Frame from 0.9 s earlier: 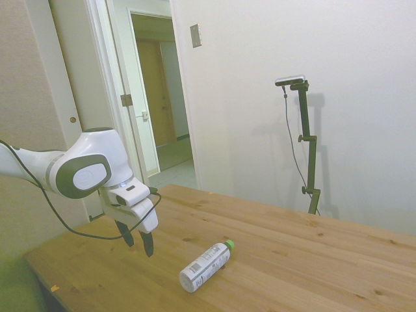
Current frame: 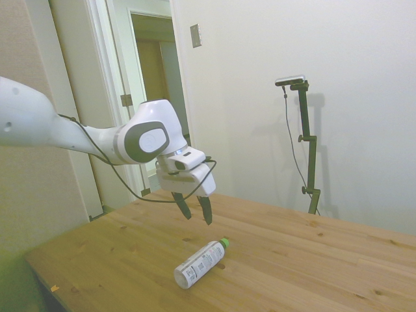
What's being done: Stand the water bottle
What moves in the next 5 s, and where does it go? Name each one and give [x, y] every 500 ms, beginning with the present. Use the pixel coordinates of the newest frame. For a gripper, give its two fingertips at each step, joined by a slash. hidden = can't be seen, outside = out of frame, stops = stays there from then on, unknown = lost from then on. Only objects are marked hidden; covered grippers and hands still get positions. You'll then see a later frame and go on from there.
white water bottle with green cap: [201, 264] [201, 264] [202, 264] [202, 263] [202, 263] [203, 262] [210, 227] [215, 199] [217, 193] [219, 190] [220, 189]
gripper: [208, 221]/[190, 217] [232, 235]/[214, 230] [234, 246]/[216, 241] [233, 249]/[215, 244] [231, 251]/[218, 247] [230, 248]/[224, 245] [227, 203]/[223, 202] [221, 171]/[218, 170] [225, 168]/[222, 167] [220, 162]/[217, 160] [220, 168]/[217, 166]

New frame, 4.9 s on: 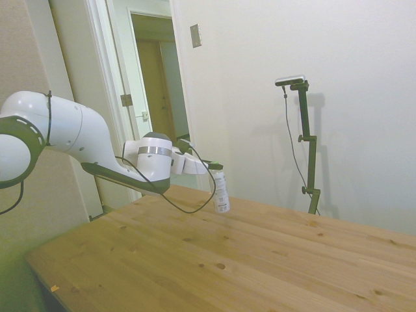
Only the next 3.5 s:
white water bottle with green cap: [220, 189] [223, 193] [226, 197] [227, 199] stops
gripper: [219, 166]/[216, 164] [224, 172]/[221, 170] [227, 176]/[224, 174] [227, 176]/[224, 174] [229, 173]/[220, 168] [218, 187]/[207, 178] [197, 219]/[186, 210] [171, 216]/[156, 210]

